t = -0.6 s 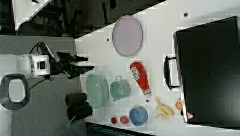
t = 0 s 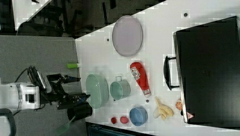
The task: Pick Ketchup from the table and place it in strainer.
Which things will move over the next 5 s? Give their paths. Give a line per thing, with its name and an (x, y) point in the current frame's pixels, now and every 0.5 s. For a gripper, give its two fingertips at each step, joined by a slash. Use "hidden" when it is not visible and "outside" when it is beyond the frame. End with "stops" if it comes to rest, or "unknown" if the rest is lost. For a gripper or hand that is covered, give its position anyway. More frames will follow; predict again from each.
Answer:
red ketchup bottle: (140, 78) (140, 78) (140, 78) (140, 78) (140, 78) (140, 78) (131, 77) (120, 77) (106, 77) (92, 81) (82, 87)
robot gripper: (80, 79)/(90, 96) (99, 79)/(106, 85) (116, 77)/(120, 77) (127, 74)/(132, 74) (133, 75)/(138, 75) (139, 75)/(144, 76) (132, 75)/(137, 76) (120, 75)/(125, 75) (107, 76)/(111, 76) (92, 79)/(96, 80) (83, 85)/(87, 86)

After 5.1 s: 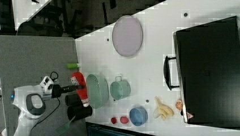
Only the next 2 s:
red ketchup bottle: (80, 88) (83, 89) (88, 89) (93, 90) (97, 90)

